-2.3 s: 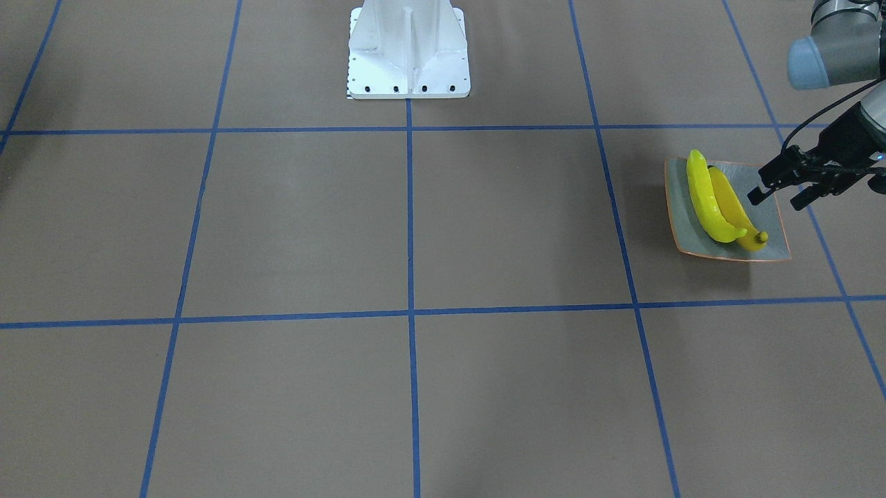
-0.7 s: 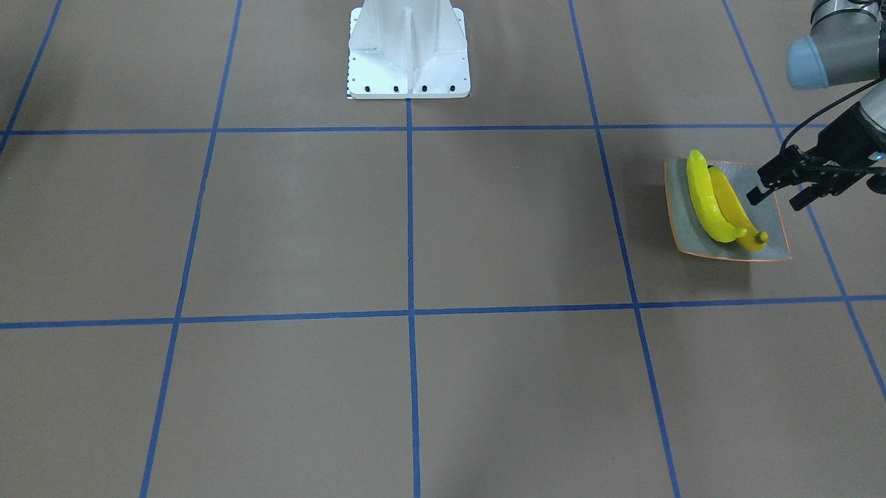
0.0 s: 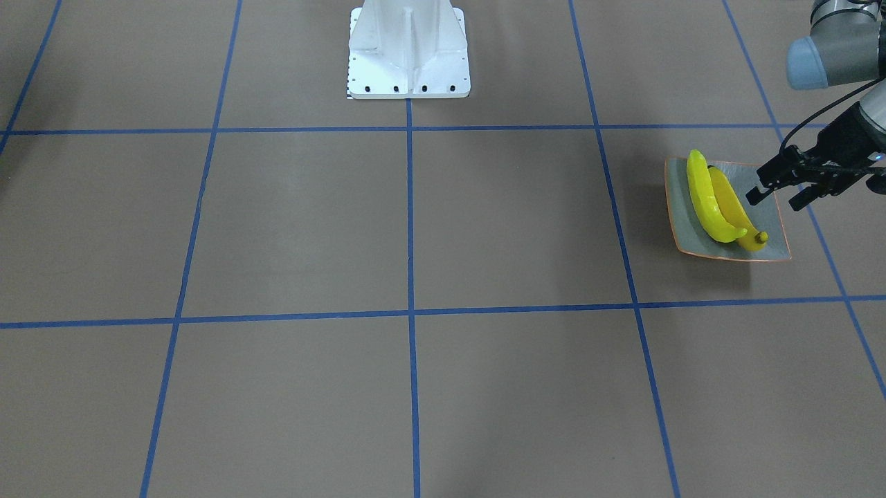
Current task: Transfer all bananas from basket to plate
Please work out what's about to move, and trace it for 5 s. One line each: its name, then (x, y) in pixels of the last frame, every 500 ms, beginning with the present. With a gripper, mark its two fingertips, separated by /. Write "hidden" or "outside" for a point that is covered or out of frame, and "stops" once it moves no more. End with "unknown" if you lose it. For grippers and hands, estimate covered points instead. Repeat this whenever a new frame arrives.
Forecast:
yellow banana: hidden hidden hidden (25, 242) (195, 223) (289, 200) (335, 174) (381, 148) (391, 142) stops
robot's left gripper: (789, 208)/(748, 202) (784, 211)/(744, 205) (754, 237)/(715, 234) (627, 235)/(588, 236) (534, 217)/(491, 218) (457, 202)/(416, 200) (433, 182)/(399, 174) (424, 177)/(394, 167) (414, 167)/(385, 155) (402, 151)/(374, 138) (389, 149)/(368, 139)
robot's right gripper: outside outside outside (39, 226)/(14, 226) (236, 202)/(212, 207) (363, 164)/(338, 173) (387, 138)/(364, 153) (398, 112)/(377, 131) (404, 104)/(384, 123) stops

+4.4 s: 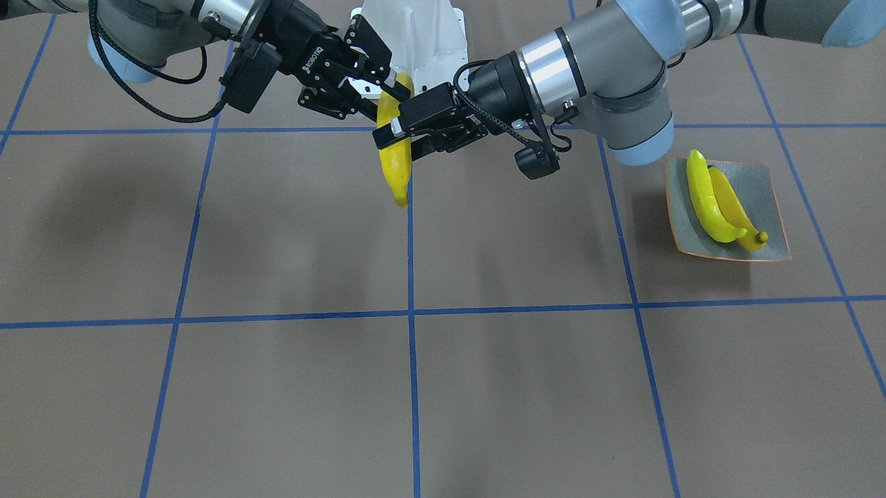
yellow banana: (395, 138) (396, 137) (421, 142) (462, 150) (555, 175) (644, 196) (683, 196) (706, 198) (707, 202) stops
robot's left gripper: (406, 154)/(377, 141) (393, 149)/(368, 137) (385, 149)/(371, 142) (422, 161)/(410, 155) (555, 194)/(546, 190) (642, 217)/(629, 215) (690, 211)/(675, 212) (699, 213)/(683, 215) (702, 215)/(685, 217) (716, 214)/(688, 218) (731, 207)/(693, 210)
robot's right gripper: (407, 102)/(387, 122) (407, 101)/(387, 121) (404, 91)/(378, 119) (335, 86)/(306, 128) (260, 142)/(232, 171) (194, 193)/(162, 215) (179, 203)/(145, 224) (178, 208)/(144, 228) (177, 209)/(143, 229) (178, 208)/(143, 229) (161, 211)/(126, 231)

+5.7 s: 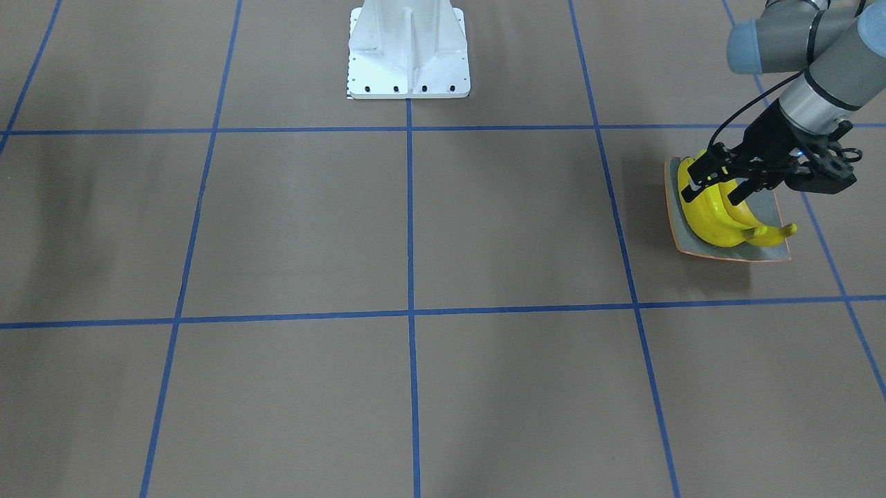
robot's left gripper: (727, 202)/(685, 199) (751, 205)/(704, 197) (757, 196)/(711, 188) (758, 192)/(712, 185) (758, 192)/(712, 184) (758, 192)/(711, 184) (754, 193)/(708, 186) (741, 196)/(697, 191) (698, 206)/(655, 202) (593, 206)/(547, 199) (515, 184)/(466, 167)
robot's right gripper: outside outside outside outside outside outside outside outside outside (18, 250)/outside (218, 237)/(195, 238)

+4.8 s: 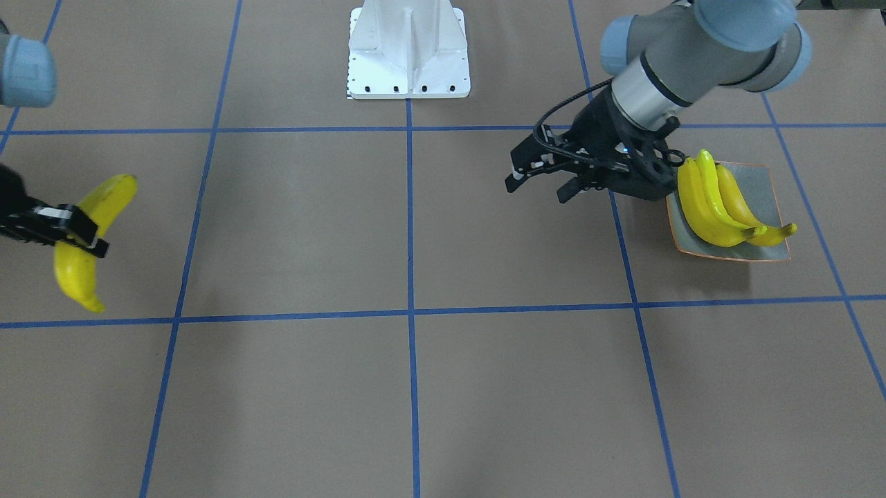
curved yellow banana: (87, 239) (214, 216) (332, 194) (356, 185) (381, 175) (386, 173) (389, 172) (402, 173) (468, 182) (534, 191) (629, 204)
robot's left gripper: (541, 193)/(492, 180) (491, 180)/(442, 157) (457, 174)/(412, 142) (426, 162)/(381, 125) (416, 154)/(373, 116) (410, 149)/(369, 113) (407, 152)/(369, 119) (392, 146)/(375, 131) (407, 148)/(390, 135) (532, 175)/(517, 167) (608, 187)/(590, 184)
robot's right gripper: (146, 246)/(122, 245) (284, 225)/(262, 228) (345, 199)/(325, 203) (388, 182)/(367, 187) (397, 178)/(375, 184) (400, 175)/(379, 181) (402, 171)/(381, 177) (404, 168)/(382, 175) (381, 168)/(336, 187) (272, 215)/(232, 227) (234, 244)/(196, 250)

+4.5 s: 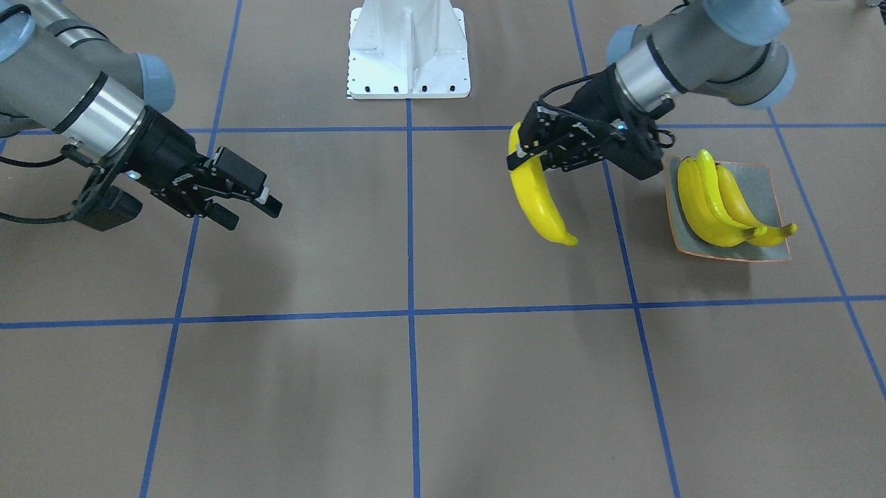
curved yellow banana: (536, 191) (632, 205) (715, 193) (778, 185) (789, 193) (793, 199) (784, 203) (778, 204) (772, 206) stops
robot's left gripper: (536, 175)/(520, 168) (611, 187)/(593, 184) (706, 166)/(684, 167) (764, 159)/(742, 161) (779, 168)/(758, 171) (780, 174)/(759, 176) (766, 176)/(746, 178) (766, 176)/(746, 178) (769, 177)/(743, 180) (777, 177)/(726, 181) (791, 192)/(731, 190)
robot's right gripper: (270, 216)/(230, 228) (234, 245)/(195, 251) (227, 255)/(189, 259) (224, 261)/(186, 265) (219, 263)/(180, 267) (220, 263)/(180, 267) (220, 265)/(181, 268) (221, 267)/(182, 270) (222, 266)/(183, 269) (224, 263)/(185, 267) (216, 264)/(177, 269)

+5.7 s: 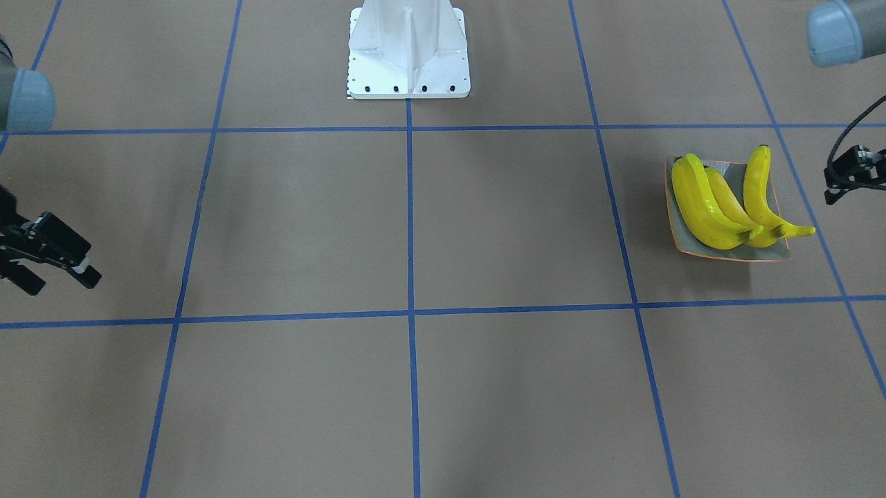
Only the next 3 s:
robot's left gripper: outside/(826, 199) outside outside outside outside outside outside
robot's right gripper: (98, 282)/(46, 288) outside outside outside outside outside outside

